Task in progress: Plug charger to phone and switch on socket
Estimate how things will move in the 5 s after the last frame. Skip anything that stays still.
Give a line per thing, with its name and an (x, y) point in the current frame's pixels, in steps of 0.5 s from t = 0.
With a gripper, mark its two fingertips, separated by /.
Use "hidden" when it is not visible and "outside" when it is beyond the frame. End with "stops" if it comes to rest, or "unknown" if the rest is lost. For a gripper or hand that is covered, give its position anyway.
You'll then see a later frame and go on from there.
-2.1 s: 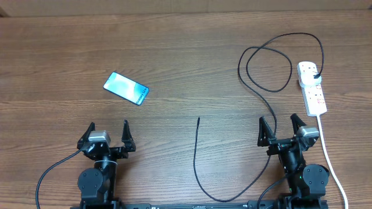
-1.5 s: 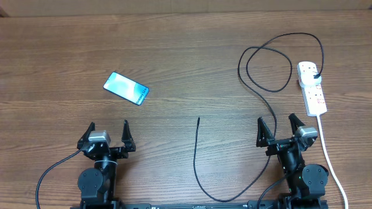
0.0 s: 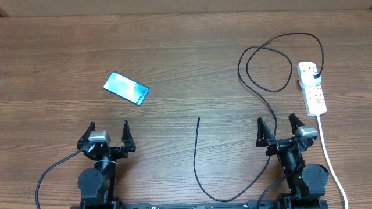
robot's left gripper: (95, 124)/(125, 121) (95, 124)/(125, 121) (95, 124)/(125, 121) (85, 119)/(119, 116) (82, 93)/(117, 89) (84, 81)/(118, 74) (95, 91)/(122, 73) (102, 91)/(121, 66) (109, 95)/(124, 70) (111, 96)/(126, 72) (113, 95)/(127, 72)

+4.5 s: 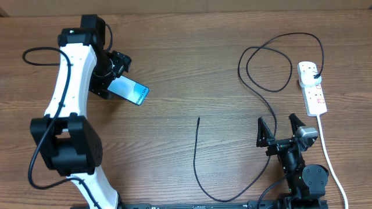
robot's left gripper: (111, 96)/(126, 72) (113, 95)/(127, 72) (115, 95)/(129, 71) (116, 97)/(131, 75) (124, 100)/(137, 79) (122, 100)/(135, 79) (121, 99)/(134, 77) (121, 99)/(134, 78) (121, 99)/(135, 78) (122, 100)/(135, 79) (124, 101)/(136, 80)

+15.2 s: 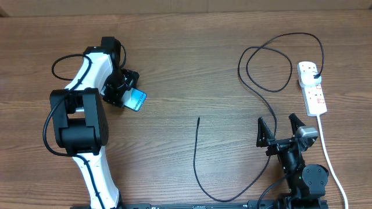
blue-screen smartphone: (124, 94) (124, 94) (124, 94) (124, 94) (125, 86) (129, 70) (146, 59) (170, 56) (183, 53) (185, 50) (185, 48)
robot's left gripper: (123, 107)/(134, 87) (124, 106)/(134, 88) (124, 105)/(133, 89) (124, 105)/(133, 89) (127, 100)/(136, 84) (125, 79)/(135, 62) (149, 69)/(156, 49) (176, 67)/(183, 45) (182, 61)/(186, 37) (184, 57)/(187, 32) (185, 56)/(186, 31)

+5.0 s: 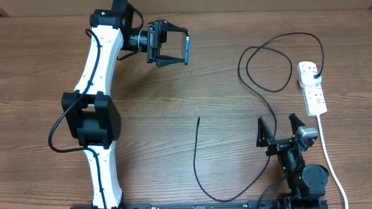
blue-screen smartphone: (185, 48) (185, 48) (185, 48) (185, 48) (181, 55) (175, 64) (163, 77) (160, 80) (160, 80) (162, 82) (173, 84)
robot's left gripper: (185, 56)/(186, 31) (185, 56)/(186, 31) (185, 56)/(186, 31) (185, 56)/(186, 31) (185, 56)/(186, 31) (179, 72)/(187, 52) (160, 89)/(174, 74) (157, 90)/(172, 76) (157, 90)/(171, 75) (159, 91)/(171, 75) (171, 94)/(182, 78)
robot's right gripper: (261, 119)/(290, 115) (261, 119)/(290, 115) (261, 119)/(290, 115) (261, 119)/(290, 115) (261, 119)/(290, 115) (261, 119)/(290, 115) (262, 118)/(291, 114) (268, 116)/(298, 114) (244, 82)/(264, 84) (226, 74)/(235, 92) (207, 81)/(218, 99)

